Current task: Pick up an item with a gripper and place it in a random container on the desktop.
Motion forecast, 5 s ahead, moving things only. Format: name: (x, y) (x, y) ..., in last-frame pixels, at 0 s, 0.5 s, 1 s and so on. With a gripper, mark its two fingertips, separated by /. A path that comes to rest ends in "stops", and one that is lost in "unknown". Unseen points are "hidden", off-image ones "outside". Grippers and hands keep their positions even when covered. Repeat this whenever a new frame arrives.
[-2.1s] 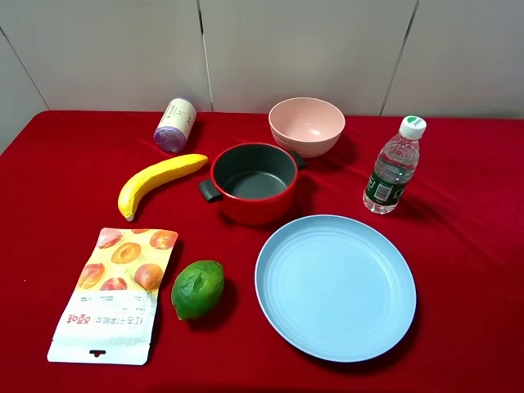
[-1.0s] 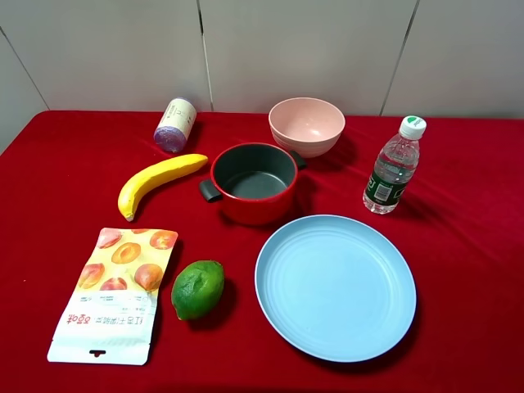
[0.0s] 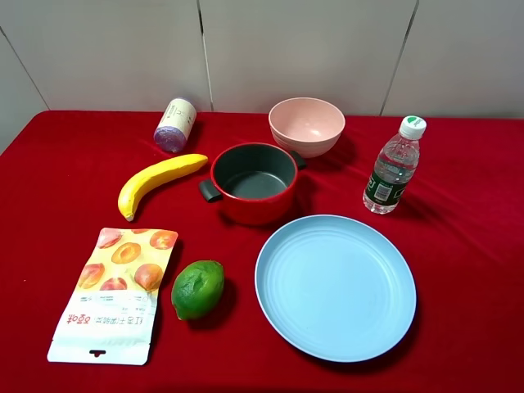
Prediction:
black robot gripper: outside outside (35, 216)/(24, 204) (102, 245)/(82, 224) (158, 272)/(133, 245) (199, 298)/(169, 265) (216, 310)/(182, 273) (221, 313)/(185, 275) (219, 311)/(186, 277) (216, 308)/(187, 278) (214, 305)/(186, 276)

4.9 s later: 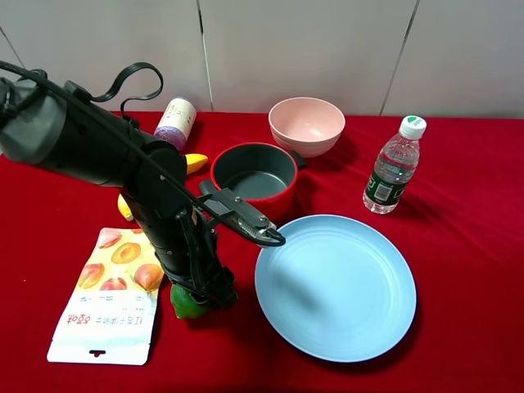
green lime: (196, 289) (195, 281) (190, 268) (190, 236) (195, 193) (230, 157) (259, 125) (251, 126) (248, 150) (247, 159) (247, 161)
black robot gripper: (214, 306)/(187, 278) (215, 298)/(185, 268) (214, 284)/(179, 254) (220, 252)/(180, 223) (229, 210)/(183, 181) (263, 172)/(216, 146) (288, 141)/(244, 116) (277, 138)/(237, 117) (271, 162)/(236, 142) (269, 171)/(237, 150) (270, 172)/(236, 151)

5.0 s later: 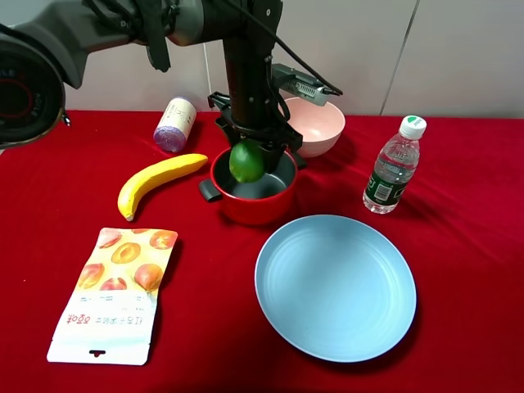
green lime: (247, 161) (257, 178) (256, 181) (253, 181) (253, 181) (254, 181) stops
black robot gripper: (270, 172)/(236, 151) (272, 174)/(235, 151) (278, 157)/(234, 132) (286, 135)/(232, 109) (286, 99)/(225, 73) (268, 75)/(200, 47) (225, 74)/(152, 43) (150, 107)/(78, 75) (85, 149)/(20, 119) outside outside

